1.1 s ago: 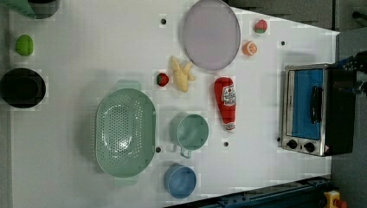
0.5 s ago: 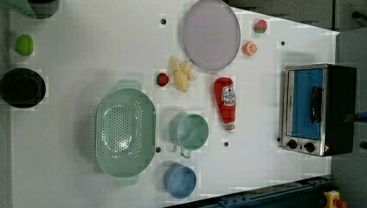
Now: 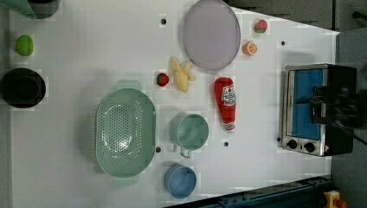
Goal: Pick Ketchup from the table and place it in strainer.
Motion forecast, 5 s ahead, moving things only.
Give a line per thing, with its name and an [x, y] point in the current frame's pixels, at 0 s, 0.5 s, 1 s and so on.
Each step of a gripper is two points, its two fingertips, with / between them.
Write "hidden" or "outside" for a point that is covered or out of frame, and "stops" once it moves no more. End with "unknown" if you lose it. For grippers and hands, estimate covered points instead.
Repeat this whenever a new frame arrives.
red plush ketchup bottle: [226, 102] [226, 102] [226, 102] [226, 102] [227, 103] [229, 105] [264, 104] [286, 97] [231, 115] [173, 131] [140, 128]
black two-finger gripper: [295, 101]/[314, 121] [270, 100]/[284, 110] [245, 99]/[255, 100] [229, 106]/[241, 106] [218, 110]/[231, 110] [223, 110]/[232, 109] [255, 109]/[267, 108] [273, 102]/[288, 103] [218, 121]/[230, 123] [161, 139]/[172, 141] [131, 135]/[142, 137]

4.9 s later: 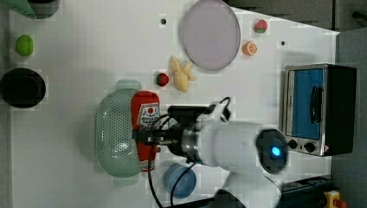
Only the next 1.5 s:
red plush ketchup bottle: [146, 128] [122, 131] stops
black two-finger gripper: [132, 135]/[143, 137] [129, 135]/[140, 136] [194, 110]/[211, 120] [260, 85]/[282, 105]

